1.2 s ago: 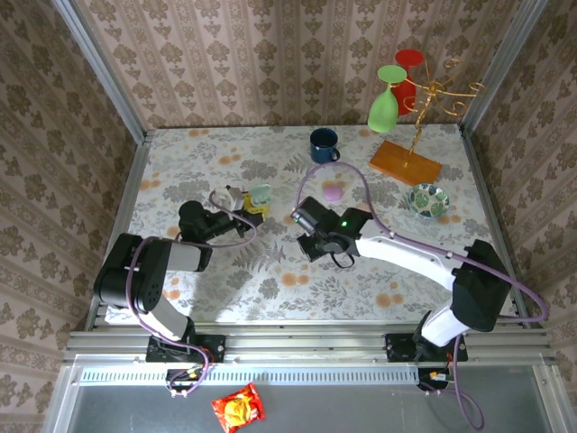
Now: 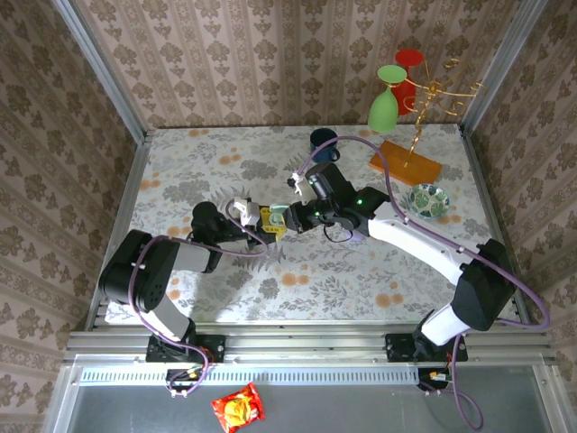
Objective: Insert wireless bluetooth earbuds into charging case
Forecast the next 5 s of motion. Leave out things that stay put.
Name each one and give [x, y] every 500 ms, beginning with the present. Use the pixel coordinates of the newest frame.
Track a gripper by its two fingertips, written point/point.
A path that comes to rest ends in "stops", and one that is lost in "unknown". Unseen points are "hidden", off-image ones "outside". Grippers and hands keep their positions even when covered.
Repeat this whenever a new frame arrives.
mint green earbud charging case: [279, 215] [279, 214] [277, 211] [275, 210] [272, 208] [275, 200] [277, 195] [280, 194] [290, 203] [308, 225] [322, 244]
robot's left gripper: [284, 216]/[286, 227] [284, 216]/[286, 226] [282, 213]/[284, 223] [282, 213]/[284, 223] [277, 206]/[280, 216] [276, 196]/[281, 206] [281, 188]/[285, 198] [284, 190]/[288, 200] [286, 190]/[291, 205] [273, 204]/[286, 232] [290, 232]/[299, 263]
robot's right gripper: [283, 217]/[286, 216] [283, 218]/[289, 216] [282, 213]/[295, 208] [268, 196]/[281, 192] [276, 208]/[290, 204] [287, 195]/[297, 204] [281, 188]/[285, 198] [285, 190]/[287, 198] [288, 192]/[289, 196] [306, 207]/[309, 210] [325, 240]/[329, 243]

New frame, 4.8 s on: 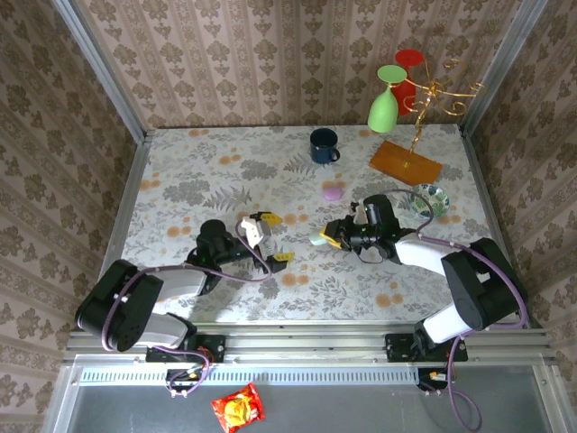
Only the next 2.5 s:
mint green earbud charging case: [319, 238] [325, 249] stops
robot's left gripper: [283, 221]/[294, 252] [293, 239]/[299, 271] [272, 219]/[288, 248] [189, 197]/[222, 206] [174, 210]/[206, 210] [173, 203]/[204, 203]
robot's right gripper: [322, 231]/[325, 235] [327, 244]/[331, 248] [333, 228]/[347, 239] [371, 194]/[402, 196] [383, 203]/[414, 202] [384, 196]/[415, 195]

